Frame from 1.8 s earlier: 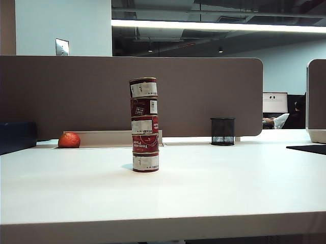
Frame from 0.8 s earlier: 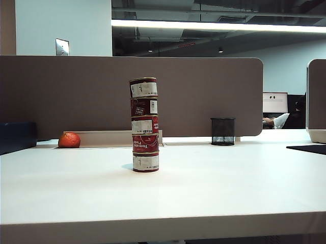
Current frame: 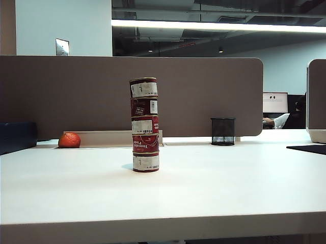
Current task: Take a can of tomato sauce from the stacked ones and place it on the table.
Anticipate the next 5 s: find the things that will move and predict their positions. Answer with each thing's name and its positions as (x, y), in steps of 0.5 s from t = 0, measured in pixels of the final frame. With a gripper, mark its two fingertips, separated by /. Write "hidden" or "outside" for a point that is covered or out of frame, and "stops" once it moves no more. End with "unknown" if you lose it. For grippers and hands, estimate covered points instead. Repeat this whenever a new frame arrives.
robot's left gripper: outside outside (1, 78)/(1, 78) (1, 78)/(1, 78) (1, 79)/(1, 79) (1, 79)/(1, 79) (0, 85)/(0, 85) (0, 87)/(0, 87) (0, 89)/(0, 89) stops
robot's right gripper: outside outside outside outside/(211, 5) (165, 9)/(192, 37) (145, 23)/(172, 47) (128, 58)/(157, 74) (129, 73)/(159, 86) (124, 85)/(155, 95) (125, 89)/(155, 99) (128, 91)/(151, 97)

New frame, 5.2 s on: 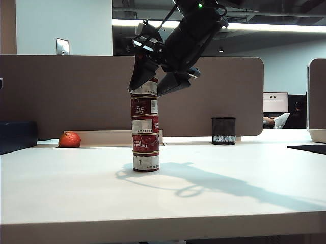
red and white tomato sauce can: (144, 87) (144, 87) (149, 75) (176, 61) (214, 64) (231, 84) (242, 112) (247, 140) (247, 155) (246, 156) (247, 159)
robot's right gripper: (130, 90)/(149, 96) (131, 90)/(148, 95) (134, 77)/(151, 82) (169, 55)/(185, 60) (205, 64)/(221, 68) (220, 91)/(238, 94) (226, 114)/(244, 116) (235, 150)/(255, 151) (234, 160)/(253, 161) (233, 161)/(252, 162) (228, 165)/(261, 167)

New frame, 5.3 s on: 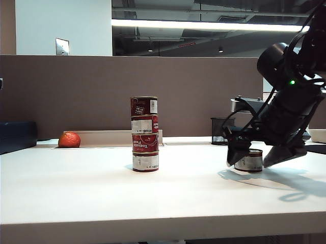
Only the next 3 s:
robot's left gripper: (0, 90)/(0, 90) (0, 89)/(0, 89) (0, 89)/(0, 89) (0, 89)/(0, 89) outside outside outside
robot's right gripper: (228, 165)/(264, 167) (234, 123)/(269, 124) (302, 79)/(305, 80) (319, 50)/(320, 50) outside outside outside

